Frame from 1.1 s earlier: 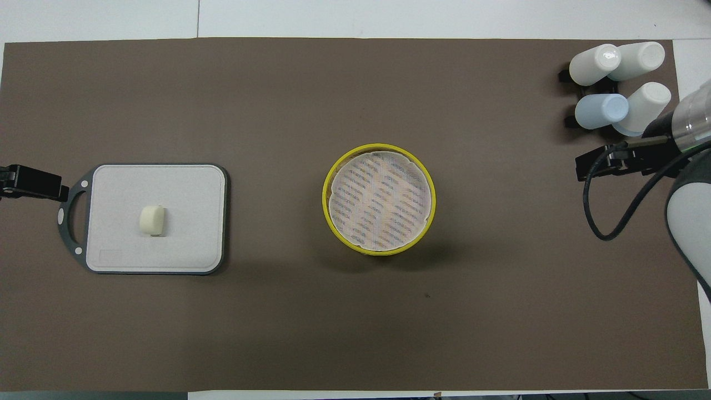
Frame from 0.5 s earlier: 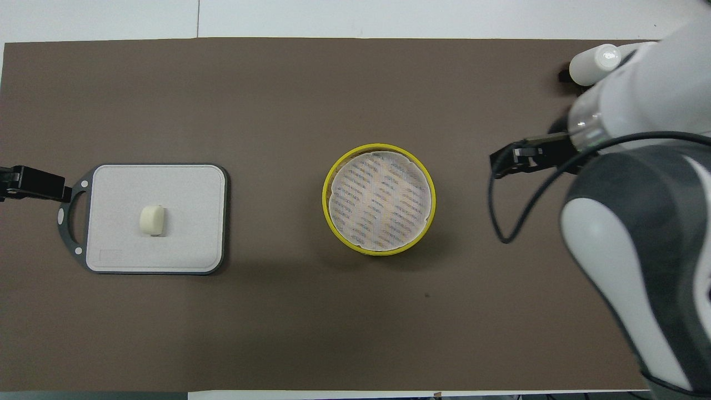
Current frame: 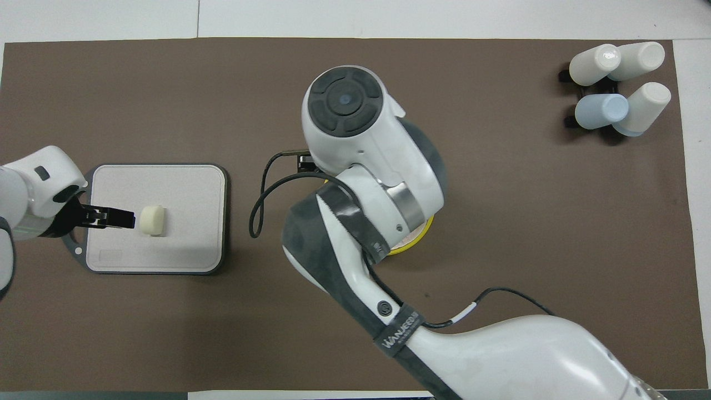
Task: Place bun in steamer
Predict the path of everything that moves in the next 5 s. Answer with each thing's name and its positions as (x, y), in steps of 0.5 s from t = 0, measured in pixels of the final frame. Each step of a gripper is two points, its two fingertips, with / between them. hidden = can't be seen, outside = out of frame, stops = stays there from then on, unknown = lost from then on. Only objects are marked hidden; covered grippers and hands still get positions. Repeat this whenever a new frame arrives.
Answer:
small white bun: (153, 220) (153, 220) (153, 219) (165, 205) (262, 169) hidden hidden hidden hidden hidden hidden
yellow-rimmed steamer lid: (379, 199) (379, 199) (380, 198) (421, 183) (577, 123) (577, 124) (574, 119) (508, 138) (400, 177) (384, 193) (382, 196)
robot's left gripper: (126, 220)/(77, 218) (169, 228)/(129, 225) (168, 225)/(140, 222) (159, 211)/(145, 210) (295, 168)/(281, 174) (382, 205)/(368, 209) (386, 196)/(352, 208) (254, 177)/(205, 192) (106, 192)/(52, 196) (95, 196)/(38, 196) (84, 191)/(25, 191)
robot's right gripper: (370, 169)/(322, 170) (349, 185)/(305, 188) (342, 201)/(321, 203) (358, 186)/(354, 187) (531, 137)/(527, 139) (531, 147)/(527, 149) (529, 147)/(525, 149) (421, 154)/(417, 156) (350, 185)/(346, 187) (331, 200)/(327, 200) (328, 206)/(324, 206)

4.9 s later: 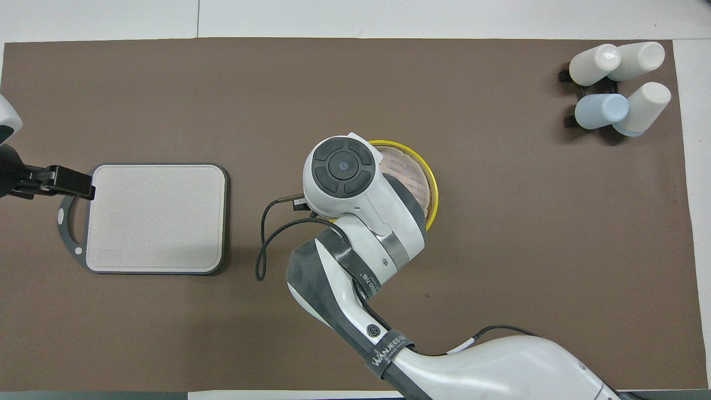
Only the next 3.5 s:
robot's right gripper: (330, 203)/(325, 204) (329, 208)/(321, 209) (361, 185)/(320, 187) (567, 156)/(515, 161) (611, 155)/(558, 166) (637, 162)/(578, 174) (636, 164)/(578, 176) (638, 157)/(579, 168)

